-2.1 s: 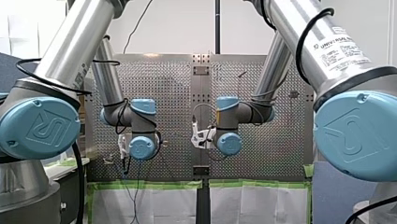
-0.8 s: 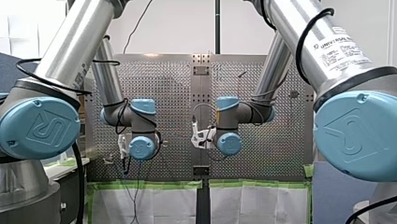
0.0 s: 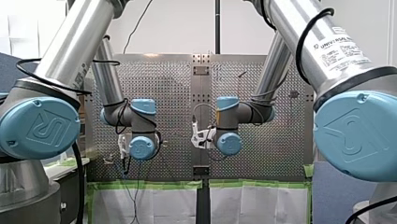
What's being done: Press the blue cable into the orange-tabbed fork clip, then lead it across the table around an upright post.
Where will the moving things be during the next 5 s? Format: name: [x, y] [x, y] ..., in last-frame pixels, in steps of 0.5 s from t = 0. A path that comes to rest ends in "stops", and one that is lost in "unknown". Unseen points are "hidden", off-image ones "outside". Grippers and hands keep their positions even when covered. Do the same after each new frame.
robot's left gripper: [156, 137] [156, 137] [156, 137] [156, 137] [156, 137] [156, 137] [150, 141] [147, 144] [148, 135] [143, 133] [139, 139]
robot's right gripper: [213, 132] [213, 132] [213, 132] [213, 132] [213, 132] [213, 132] [208, 137] [210, 164] [214, 154] [210, 132] [209, 143]

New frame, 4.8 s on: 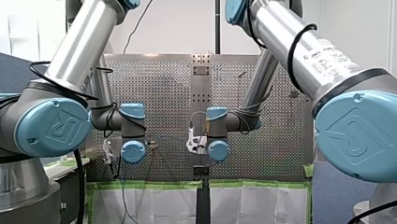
robot's left gripper: [139, 137] [139, 141] [132, 152] [140, 166] [144, 167] [143, 164] [139, 162] [138, 162] [139, 163] [140, 158] [140, 153]
robot's right gripper: [209, 139] [208, 148] [210, 161] [206, 161] [204, 161] [202, 165] [200, 160] stops

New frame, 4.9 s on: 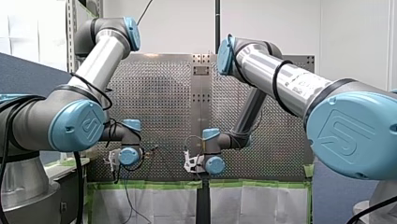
robot's left gripper: [140, 153] [142, 154] [143, 152] [143, 156] [143, 153] [142, 152] [140, 152] [142, 156] [144, 164] [143, 157] [146, 150]
robot's right gripper: [201, 160] [204, 164] [206, 167] [208, 167] [208, 164] [211, 161] stops

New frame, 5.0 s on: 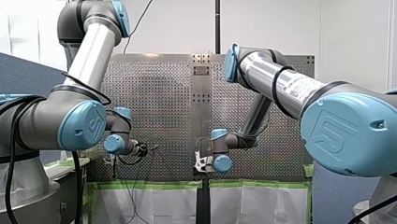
robot's left gripper: [146, 150] [147, 149] [150, 147] [151, 152] [151, 155] [151, 152] [150, 153] [154, 153] [159, 152] [161, 150] [164, 155]

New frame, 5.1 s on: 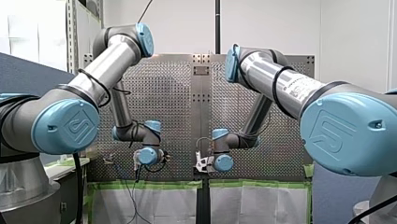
robot's left gripper: [164, 156] [165, 155] [167, 154] [167, 153] [169, 149] [169, 150] [169, 150] [170, 151] [168, 151] [168, 151] [173, 152]

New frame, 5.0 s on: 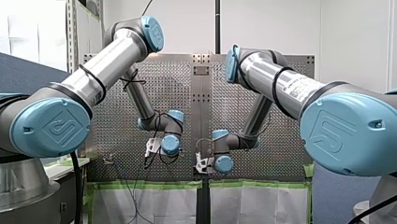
blue cable: [133, 189] [133, 189] [133, 189] [133, 189] [133, 189] [133, 189] [133, 189] [133, 189] [134, 187] [137, 184] [142, 179]
robot's left gripper: [173, 152] [174, 149] [173, 149] [172, 150] [172, 154] [173, 153] [173, 153] [171, 152] [176, 146] [179, 132] [179, 117]
robot's right gripper: [213, 163] [213, 163] [213, 163] [213, 163] [213, 163] [213, 163] [212, 163] [213, 163] [214, 155] [215, 140] [216, 124]

